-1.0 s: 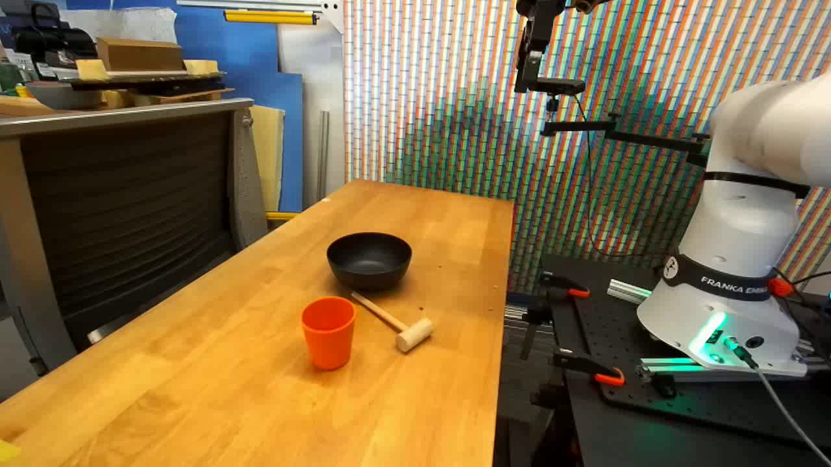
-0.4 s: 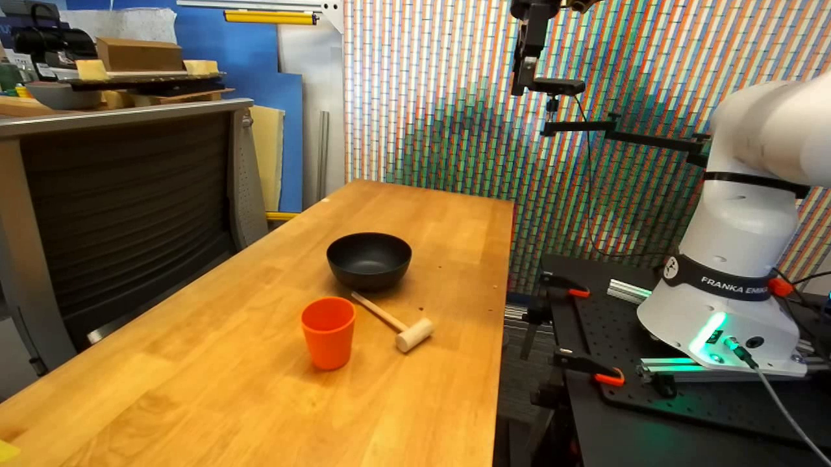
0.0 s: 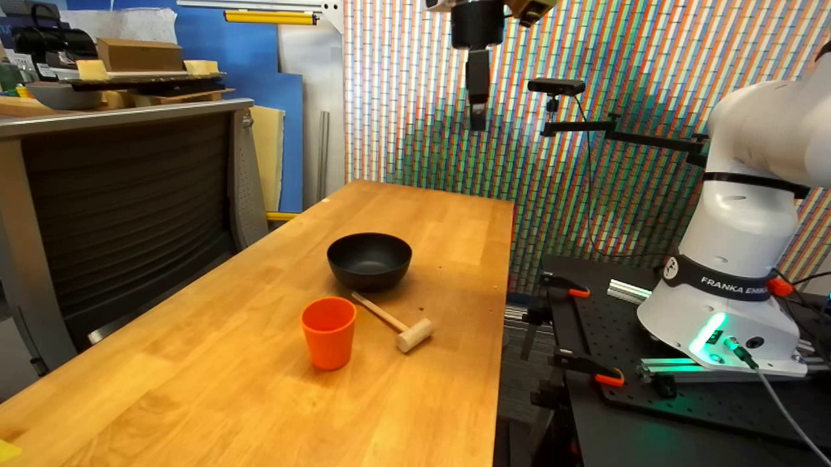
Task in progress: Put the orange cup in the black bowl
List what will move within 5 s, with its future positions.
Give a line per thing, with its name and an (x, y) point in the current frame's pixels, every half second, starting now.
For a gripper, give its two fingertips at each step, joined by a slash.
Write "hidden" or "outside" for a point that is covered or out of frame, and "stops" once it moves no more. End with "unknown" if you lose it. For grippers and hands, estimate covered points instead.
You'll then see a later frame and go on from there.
orange cup: (328, 332) (328, 332) (328, 332) (328, 332) (328, 332) (334, 316) (350, 268) (366, 220) (376, 201) (377, 226) (379, 252)
gripper: (476, 124)/(478, 131) (406, 176)/(404, 201) (358, 227)/(354, 257) (335, 269)/(329, 302) (333, 301)/(327, 325) (331, 311)/(330, 316) (325, 268)/(324, 269) (364, 180)/(363, 180) (391, 196)/(390, 197) (393, 239)/(392, 240) (390, 252)/(387, 254)

